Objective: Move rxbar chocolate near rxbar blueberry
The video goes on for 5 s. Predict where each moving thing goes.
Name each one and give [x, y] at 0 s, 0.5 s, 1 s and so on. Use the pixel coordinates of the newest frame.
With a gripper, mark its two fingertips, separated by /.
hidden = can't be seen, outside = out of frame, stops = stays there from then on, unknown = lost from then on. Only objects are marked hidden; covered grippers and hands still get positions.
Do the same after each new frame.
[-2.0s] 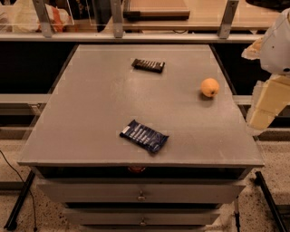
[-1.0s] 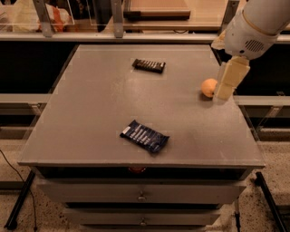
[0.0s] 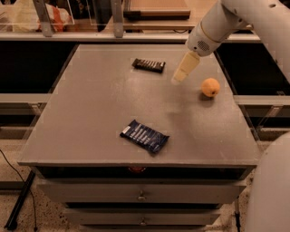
robot gripper: [175, 82]/[186, 44] [166, 80]/[182, 46] [158, 78]/[175, 47] [153, 80]/[171, 48] [150, 80]/[168, 50] [148, 80]/[165, 51] [145, 78]/[163, 52] [144, 77]/[160, 54] [144, 75]/[156, 58] [144, 74]/[153, 62] [145, 71]/[152, 60]

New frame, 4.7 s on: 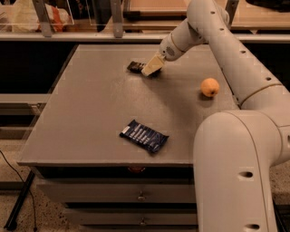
black chocolate RXBAR: [144, 69] [145, 65] [146, 61] [147, 51] [145, 54] [142, 62] [138, 70] [132, 83] [130, 96] [133, 104] [135, 107]
robot gripper: [145, 74]/[151, 63] [146, 70]/[152, 58] [147, 66]/[153, 54] [148, 57]/[153, 44] [147, 59]/[150, 46] [145, 68]/[146, 53] [142, 77]/[142, 60] [137, 90]/[134, 72] [135, 102]/[132, 84] [137, 110]/[136, 92] [139, 113]/[140, 96]

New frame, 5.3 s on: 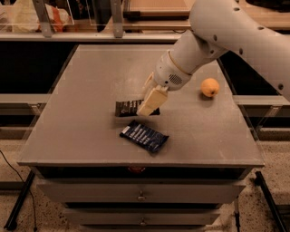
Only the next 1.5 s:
robot gripper: [141, 114]/[143, 97] [143, 110]/[145, 94] [149, 113]/[149, 86] [157, 118]/[153, 76]

